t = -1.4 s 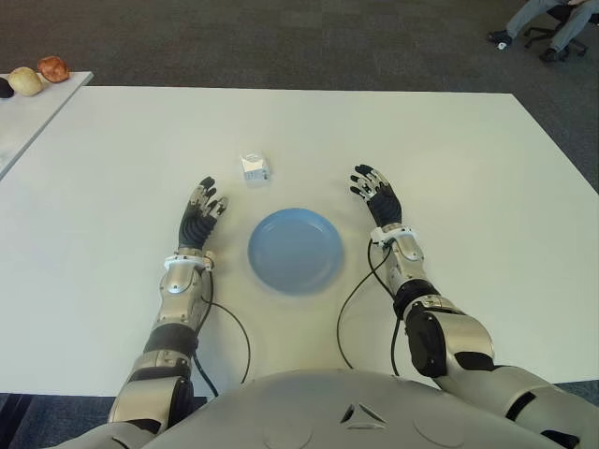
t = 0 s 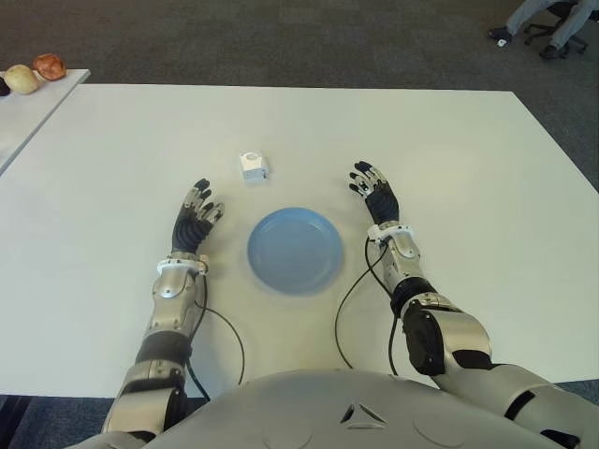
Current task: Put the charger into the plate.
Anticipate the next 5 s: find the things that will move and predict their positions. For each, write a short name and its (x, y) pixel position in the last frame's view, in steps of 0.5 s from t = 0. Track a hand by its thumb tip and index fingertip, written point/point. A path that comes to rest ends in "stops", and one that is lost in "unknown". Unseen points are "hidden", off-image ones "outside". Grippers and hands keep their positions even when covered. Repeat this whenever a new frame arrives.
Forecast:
left robot hand: (222, 205)/(207, 181) (222, 179)/(206, 154) (222, 154)/(204, 126) (223, 128)/(203, 98) (251, 137)/(237, 94) (259, 163)/(259, 118) (257, 192)/(272, 151) (254, 194)/(272, 159) (252, 192)/(267, 166) (257, 193)/(266, 164) (264, 195)/(266, 161)

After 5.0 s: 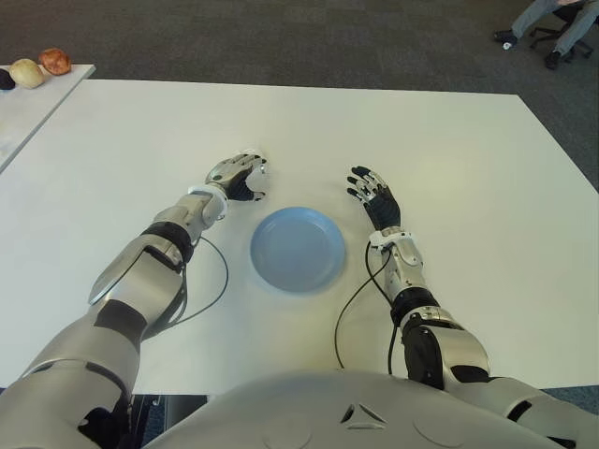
white charger: (253, 168) (247, 178) (242, 187) (235, 192) stops
left robot hand: (264, 195)/(266, 161) (251, 211)/(259, 175) (238, 226)/(252, 188) (227, 234)/(245, 195) (223, 237)/(242, 197) (223, 237)/(242, 198) (227, 231)/(244, 191) (232, 212)/(247, 170) (236, 200)/(245, 156) (241, 200)/(243, 162) (241, 205)/(243, 168)

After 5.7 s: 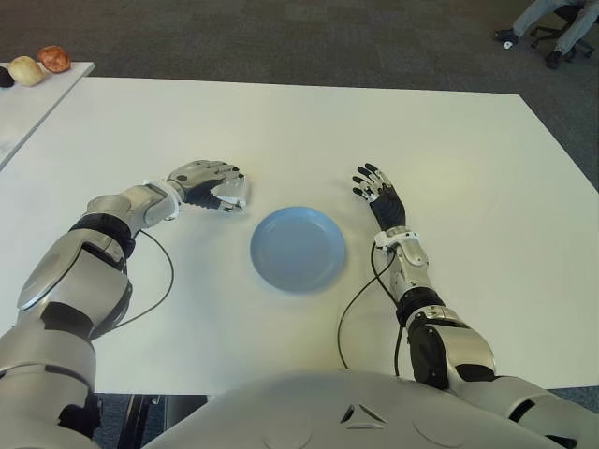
left robot hand: (241, 209)/(243, 176) (241, 208)/(244, 175) (241, 208)/(244, 175) (241, 207)/(242, 174) (241, 207)/(240, 173) (238, 206)/(237, 172) (238, 205)/(237, 171) (237, 205)/(237, 170) (235, 209)/(234, 173) stops

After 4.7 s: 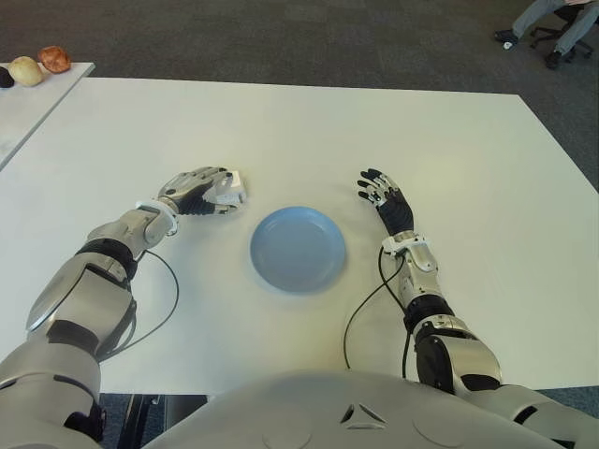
left robot hand: (237, 208)/(231, 174) (237, 206)/(231, 173) (238, 205)/(230, 172) (237, 205)/(229, 171) (236, 204)/(228, 172) (234, 203)/(225, 173) (231, 202)/(221, 176) (227, 203)/(220, 180) (227, 203)/(221, 181) (228, 203)/(223, 180) (234, 201)/(232, 166)

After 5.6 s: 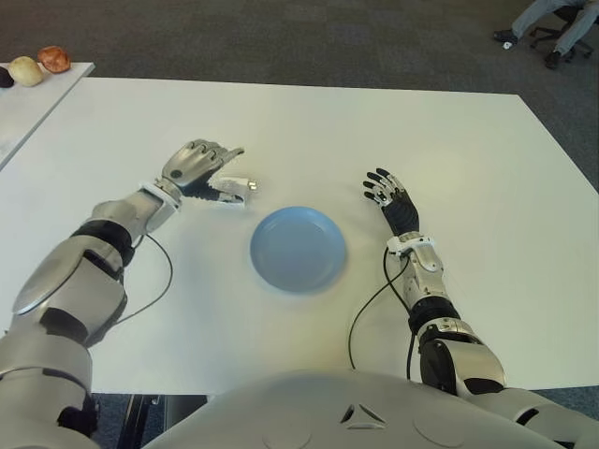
left robot hand: (242, 199)/(243, 151) (243, 199)/(244, 152) (243, 199)/(244, 153) (242, 204)/(244, 164) (239, 212)/(242, 174) (241, 216)/(242, 181) (242, 217)/(242, 182) (242, 217)/(241, 181) (242, 217)/(241, 180) (242, 215)/(233, 181) (242, 212)/(226, 180)

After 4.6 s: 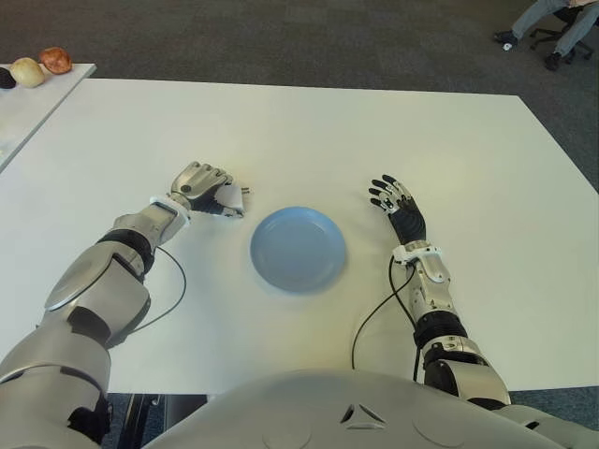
white charger: (230, 196) (227, 194) (226, 188) (228, 172) (241, 128) (255, 140) (272, 154) (292, 176) (299, 199) (298, 207) (298, 211)
left robot hand: (242, 215)/(231, 181) (242, 211)/(225, 180) (241, 205)/(225, 174) (244, 191)/(230, 156) (261, 149)/(242, 108) (273, 162)/(258, 119) (289, 175)/(277, 133) (308, 196)/(297, 158) (314, 216)/(304, 181) (313, 225)/(303, 191) (312, 229)/(302, 195)
right robot hand: (386, 202)/(383, 176) (386, 201)/(383, 175) (385, 201)/(382, 175) (385, 200)/(381, 175) (382, 199)/(377, 174) (381, 198)/(378, 173) (379, 198)/(375, 172) (378, 197)/(375, 172) (376, 197)/(372, 172) stops

